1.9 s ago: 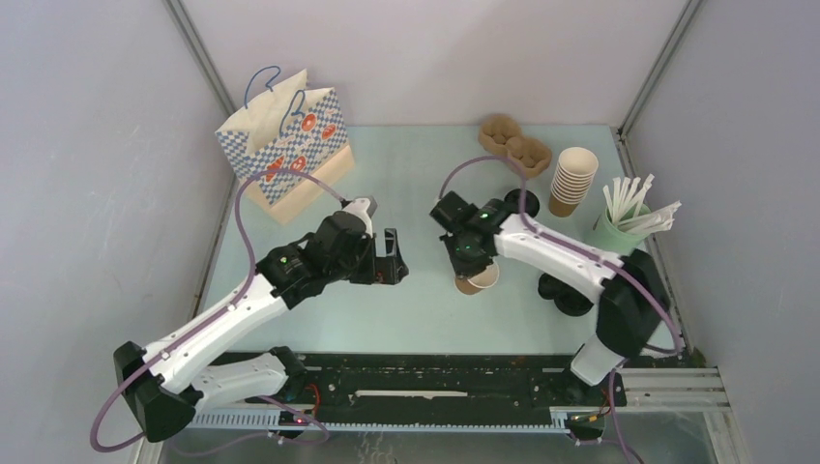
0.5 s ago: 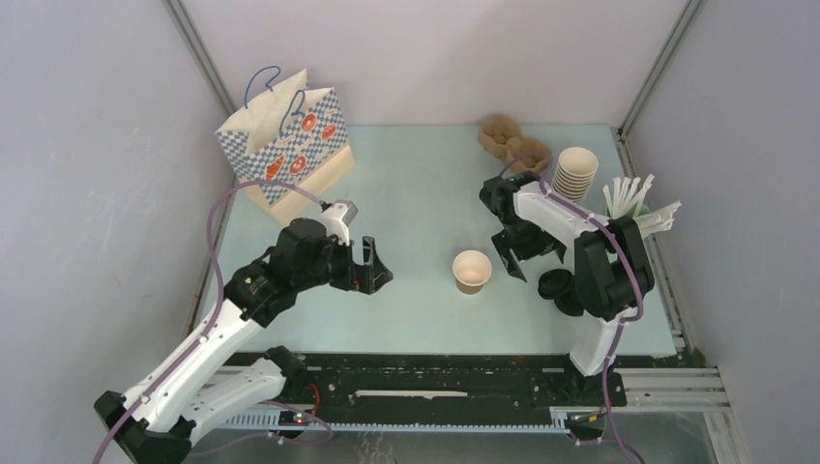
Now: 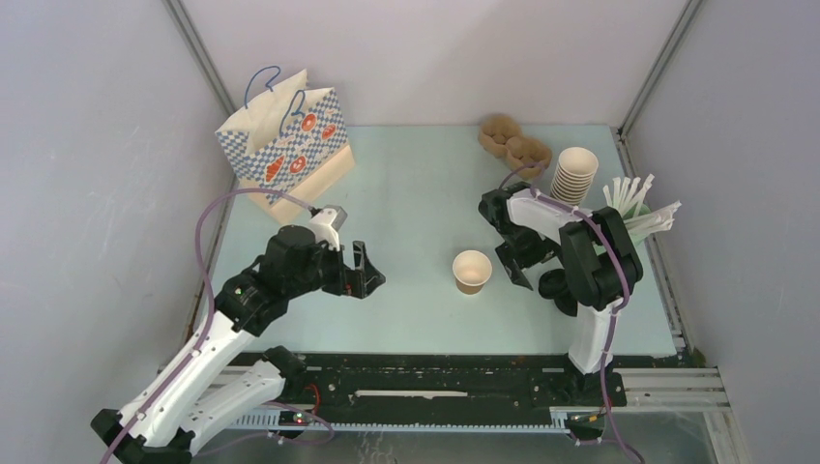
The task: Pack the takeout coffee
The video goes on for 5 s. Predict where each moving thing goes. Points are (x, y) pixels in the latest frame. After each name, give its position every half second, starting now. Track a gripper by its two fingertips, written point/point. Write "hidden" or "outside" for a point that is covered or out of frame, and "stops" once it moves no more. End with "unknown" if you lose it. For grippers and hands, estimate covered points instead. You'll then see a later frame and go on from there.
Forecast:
black cup lid: (555, 285) (555, 284) (550, 280) (517, 270) (483, 259) (473, 266) stops
robot's left gripper: (351, 270)/(383, 277) (352, 271)/(383, 278) (352, 271)/(383, 278) (351, 271)/(382, 277) (377, 274)/(404, 274) (388, 268)/(411, 267) (388, 270)/(411, 269) (389, 271)/(411, 271) (390, 271)/(412, 271) (420, 267)/(438, 263) (447, 259)/(456, 255)
robot's right gripper: (535, 287)/(566, 269) (539, 288)/(570, 271) (542, 284)/(566, 271) (530, 280)/(557, 269) (469, 257)/(496, 246) (459, 268)/(484, 256) (461, 267)/(487, 255) (465, 266)/(491, 255) (461, 267)/(492, 254) (490, 242)/(514, 243) (498, 255)/(505, 258)

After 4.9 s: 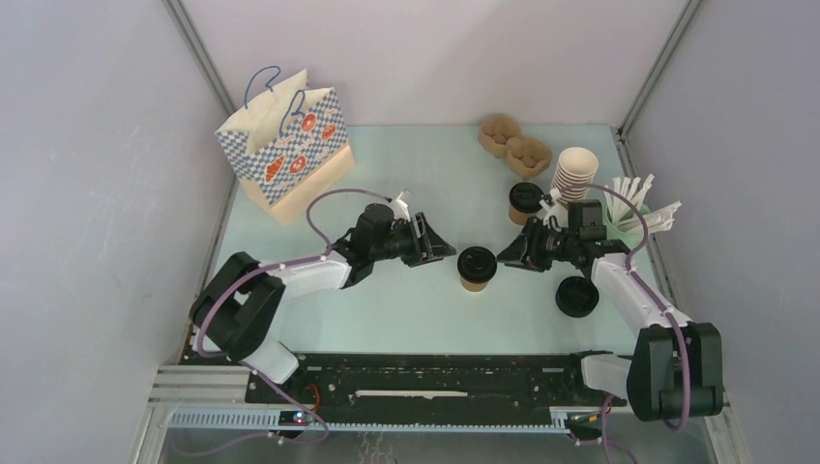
brown paper cup: (477, 269) (477, 269) (477, 269) (477, 267) (477, 264) (478, 262) (484, 259) (488, 256) (489, 244) (489, 226) (489, 224)
black cup lid: (477, 264) (477, 264) (478, 264) (476, 262) (474, 259) (474, 257) (484, 253) (491, 250) (490, 238) (490, 218) (491, 217)
robot's left gripper: (443, 257)/(455, 252) (450, 263)/(458, 260) (453, 265)/(460, 261) (454, 262)/(460, 260) (446, 256)/(455, 254) (443, 258)/(458, 256) (447, 251)/(463, 250) (418, 262)/(438, 263) (406, 266)/(428, 268) (381, 258)/(408, 263) (303, 205)/(344, 202)
robot's right gripper: (497, 257)/(505, 261) (498, 259)/(502, 262) (496, 258)/(501, 261) (494, 263)/(495, 264) (489, 258)/(495, 263) (491, 249)/(511, 253) (486, 256)/(515, 254) (480, 256)/(512, 246) (482, 251)/(508, 243) (479, 223)/(506, 218) (475, 193)/(511, 190)

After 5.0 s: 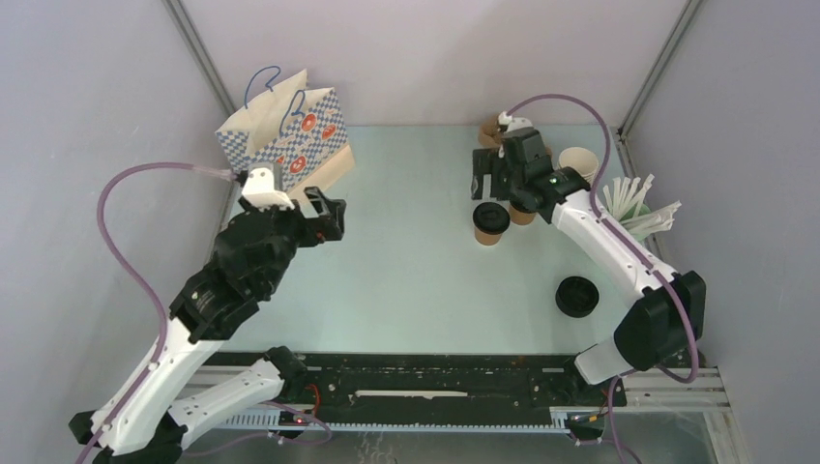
robot's left gripper: (304, 205)/(345, 201) (310, 241)/(352, 243) (304, 237)/(347, 247) (296, 233)/(339, 244) (301, 234)/(342, 245) stops
robot's right gripper: (476, 187)/(512, 186) (494, 131)/(523, 141) (506, 141)/(530, 152) (507, 135)/(526, 144) (512, 135)/(524, 140) (509, 136)/(523, 142) (511, 137)/(522, 141) (513, 134)/(522, 137) (505, 131)/(517, 136) (484, 132)/(501, 134) (484, 138)/(493, 138)

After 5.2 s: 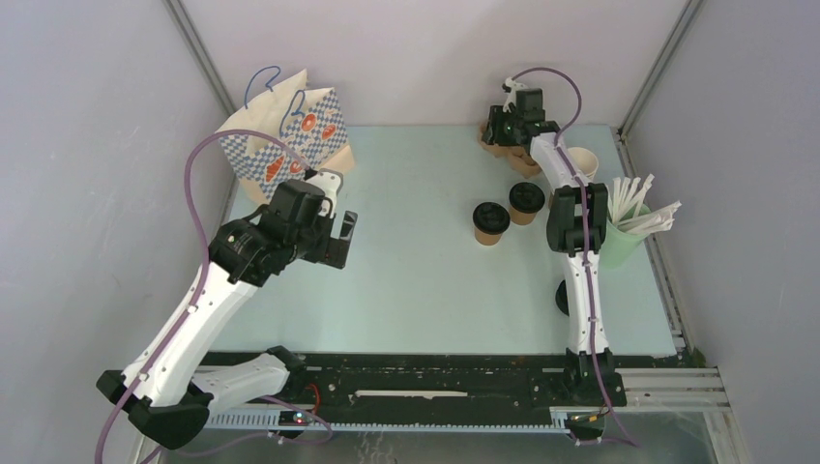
robot's right gripper: (483, 139)/(497, 139) (485, 137)/(495, 137) (485, 134)/(495, 135) (487, 135)/(493, 136) (490, 133)/(494, 134) (490, 130)/(494, 129) (494, 103)/(494, 103) (489, 133)/(506, 132) (500, 146)/(516, 147) (500, 161)/(514, 161) (503, 163)/(511, 163)

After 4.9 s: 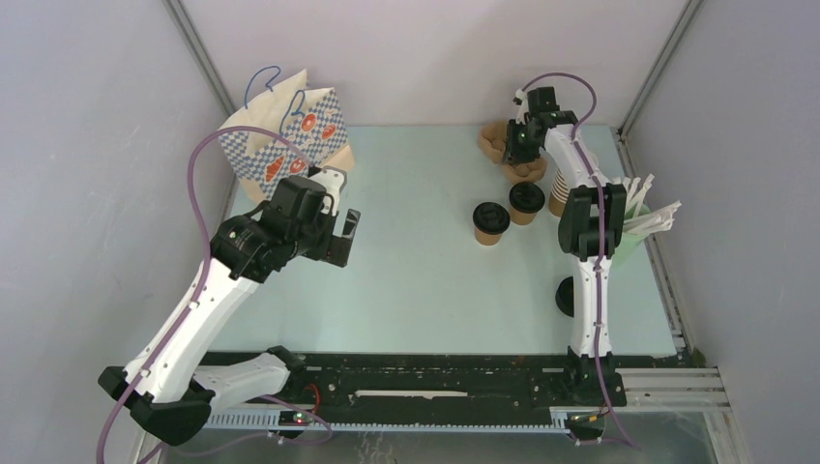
brown pulp cup carrier: (512, 151) (514, 151) (515, 150) (509, 152) (507, 153) (455, 144) (444, 152) (446, 162) (448, 166) (450, 169) (459, 168)
blue checkered paper bag: (287, 149) (287, 149) (287, 149) (287, 149) (287, 149) (287, 149) (291, 150) (305, 161) (368, 214) (403, 240) (409, 241)
robot's left gripper: (306, 234)/(346, 247) (306, 234)/(346, 247) (307, 234)/(347, 248) (307, 235)/(348, 248) (305, 230)/(346, 242) (246, 125)/(289, 107) (261, 111)/(294, 97) (304, 131)/(304, 131) (346, 147)/(346, 147) (394, 149)/(394, 149) (400, 146)/(434, 131)
robot's right gripper: (503, 162)/(510, 162) (504, 162)/(509, 162) (509, 157)/(509, 157) (504, 155)/(504, 155) (513, 143)/(513, 143) (467, 130)/(467, 130) (457, 176)/(457, 176) (460, 173)/(460, 173) (461, 174)/(461, 174) (461, 180)/(461, 180) (475, 182)/(475, 182)

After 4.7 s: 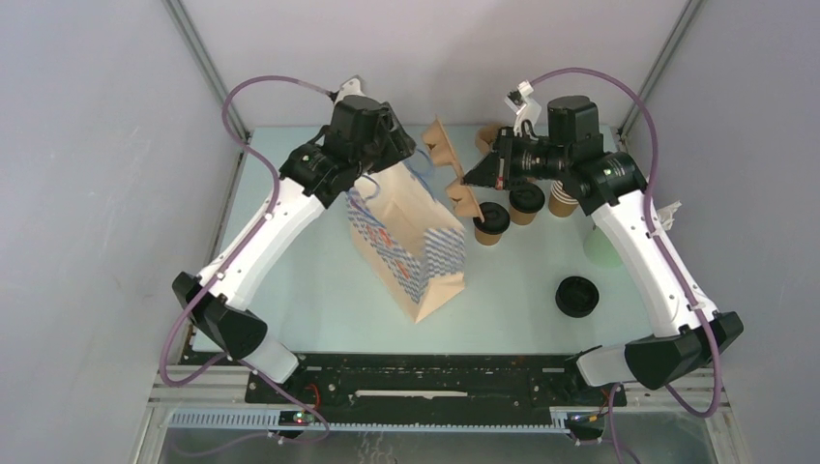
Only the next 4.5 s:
brown pulp cup carrier: (452, 170) (465, 167) (460, 163) (454, 160) (458, 169) (460, 172) (455, 153) (450, 158) (449, 174) (454, 186)
robot's left gripper: (392, 153)/(414, 143) (419, 142)/(445, 128) (422, 138)/(434, 129) (433, 141)/(438, 137) (439, 143)/(439, 143) (433, 153)/(433, 153) (425, 134)/(425, 134) (421, 143)/(421, 143) (418, 163)/(418, 163) (427, 168)/(427, 168)
robot's right gripper: (464, 180)/(464, 180) (472, 183)/(472, 183) (471, 184)/(471, 184) (462, 185)/(462, 185) (455, 207)/(482, 183) (478, 172)/(512, 169) (455, 152)/(474, 173) (449, 159)/(473, 168) (467, 215)/(478, 164) (460, 217)/(458, 173)

